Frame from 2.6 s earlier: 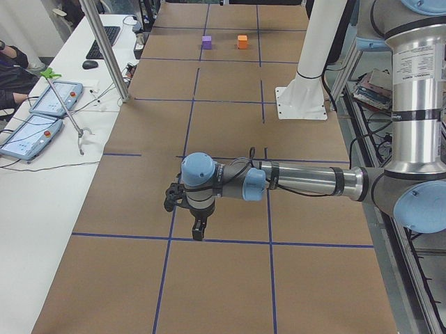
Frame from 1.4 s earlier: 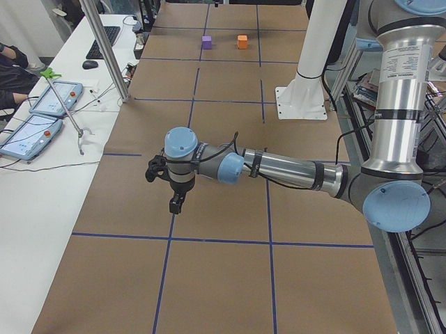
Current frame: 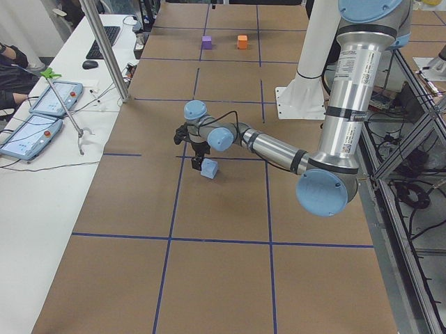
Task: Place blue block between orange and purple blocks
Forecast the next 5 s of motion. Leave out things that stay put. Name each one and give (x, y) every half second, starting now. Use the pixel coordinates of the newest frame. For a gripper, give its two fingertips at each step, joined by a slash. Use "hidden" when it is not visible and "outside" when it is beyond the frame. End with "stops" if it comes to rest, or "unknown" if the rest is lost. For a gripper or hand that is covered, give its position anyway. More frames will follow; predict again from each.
light blue block: (209, 168) (209, 168) (209, 168) (208, 150) (206, 127) (212, 107) (217, 97) stops
robot's left gripper: (201, 170)/(208, 156) (207, 173)/(215, 158) (205, 177)/(213, 164) (200, 168)/(205, 160) (200, 137)/(202, 130) (211, 107)/(211, 102) (217, 102)/(217, 96) (209, 100)/(210, 89) (184, 123)/(189, 110) (162, 179)/(171, 161) (174, 223)/(182, 200)
robot's right gripper: (215, 13)/(213, 7) (215, 13)/(214, 7) (215, 13)/(214, 7) (215, 13)/(214, 7) (215, 13)/(214, 7) (216, 13)/(214, 7) (216, 13)/(215, 7) (216, 13)/(215, 7) (216, 13)/(214, 7) (212, 16)/(211, 11) (206, 35)/(205, 30)

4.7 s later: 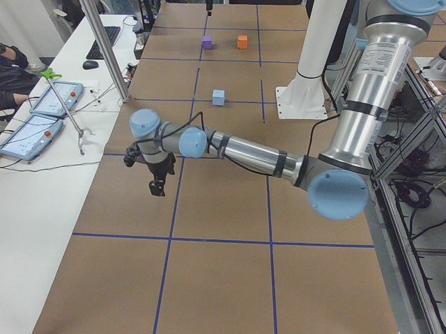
light blue block: (218, 97) (218, 97) (218, 97) (218, 97) (218, 97) (217, 96) (214, 88) (215, 61) (217, 43) (220, 43) (224, 42)
robot's left gripper: (163, 201)/(172, 180) (176, 224)/(184, 201) stops
robot's right gripper: (210, 20)/(208, 16) (207, 46)/(207, 41) (210, 77)/(211, 70) (214, 96)/(217, 87) (219, 102)/(220, 91) (219, 103)/(220, 94) (212, 96)/(213, 91) (211, 66)/(211, 62) (221, 44)/(220, 40) (225, 42)/(225, 38) (224, 43)/(224, 36)

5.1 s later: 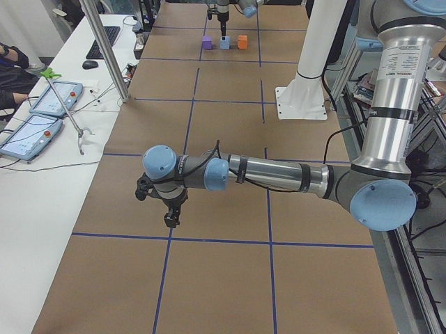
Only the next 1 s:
robot's right gripper: (223, 42)/(223, 35) (218, 24)/(218, 17) (223, 6)/outside

